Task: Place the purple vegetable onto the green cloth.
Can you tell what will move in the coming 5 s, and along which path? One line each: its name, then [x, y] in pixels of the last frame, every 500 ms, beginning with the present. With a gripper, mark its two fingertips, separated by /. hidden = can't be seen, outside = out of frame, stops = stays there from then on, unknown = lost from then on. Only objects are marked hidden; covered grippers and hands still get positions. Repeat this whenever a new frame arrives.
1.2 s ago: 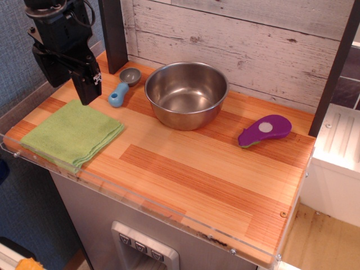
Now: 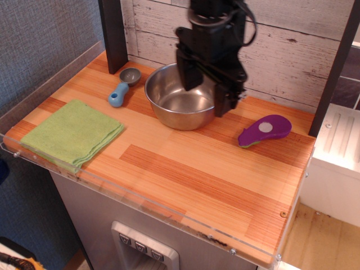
purple toy eggplant: [265, 130] [265, 130] [265, 130] [262, 129] [257, 127] [163, 82] [83, 94] [48, 96] [52, 103] [59, 109] [64, 116]
black robot gripper: [191, 88]/[223, 113] [213, 105]/[244, 129] [235, 121]/[265, 144] [242, 128]/[270, 148] [240, 128]/[265, 143] [151, 86]/[177, 100] [72, 97]/[96, 110] [36, 96]/[56, 109] [39, 103]/[60, 116] [46, 109]/[66, 123] [50, 108]/[72, 121]

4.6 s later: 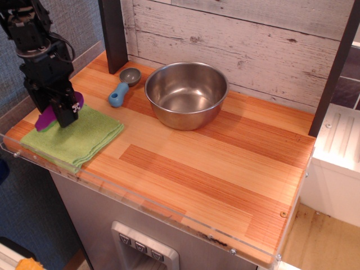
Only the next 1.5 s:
purple toy eggplant: [60, 111] [65, 117] [70, 123] [75, 129]
black robot gripper: [47, 111]/[67, 125] [50, 107]/[74, 120] [53, 102]/[80, 116] [56, 98]/[86, 112]

